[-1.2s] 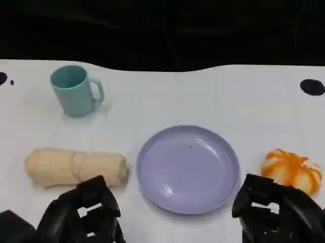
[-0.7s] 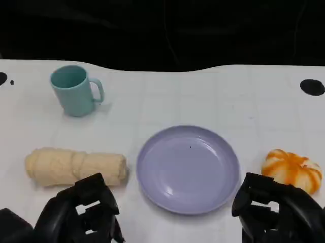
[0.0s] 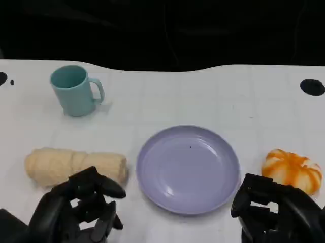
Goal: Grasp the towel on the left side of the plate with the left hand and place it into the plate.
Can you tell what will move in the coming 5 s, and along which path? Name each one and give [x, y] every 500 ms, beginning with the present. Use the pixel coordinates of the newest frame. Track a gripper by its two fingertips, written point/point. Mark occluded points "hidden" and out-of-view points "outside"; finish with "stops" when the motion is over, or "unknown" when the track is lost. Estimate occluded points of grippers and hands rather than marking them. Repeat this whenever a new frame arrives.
rolled beige towel: [77, 168] [77, 168] [77, 168] [77, 168] [76, 167] [75, 166] [84, 148] [130, 132] [172, 137] [187, 150] [190, 159]
left gripper: [121, 228]/[125, 195] [117, 198]/[112, 144] [92, 195]/[97, 131] [84, 185]/[96, 133] [87, 183]/[99, 145] [93, 180]/[99, 150] [106, 161]/[106, 127] [150, 148]/[151, 111] [187, 156]/[192, 120] [196, 162]/[209, 120] [192, 163]/[210, 111]
right gripper: [244, 241]/[234, 216] [241, 241]/[230, 217] [242, 242]/[230, 218] [241, 242]/[229, 219] [240, 242]/[228, 218] [240, 242]/[228, 219] [239, 241]/[227, 217] [237, 241]/[225, 217] [237, 242]/[225, 219] [238, 242]/[225, 220] [240, 242]/[228, 221]

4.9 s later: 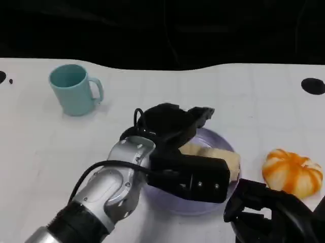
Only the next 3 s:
left gripper: [195, 162]/[213, 110] [181, 163]/[198, 113] [167, 164]/[183, 115] [153, 165]/[168, 118] [141, 188]/[147, 145] [128, 212]/[126, 172] [116, 236]/[105, 199]
right gripper: [238, 242]/[226, 220] [250, 242]/[238, 222] [262, 242]/[251, 224] [273, 242]/[264, 226] [272, 242]/[262, 224] [270, 242]/[260, 223] [269, 241]/[258, 221]

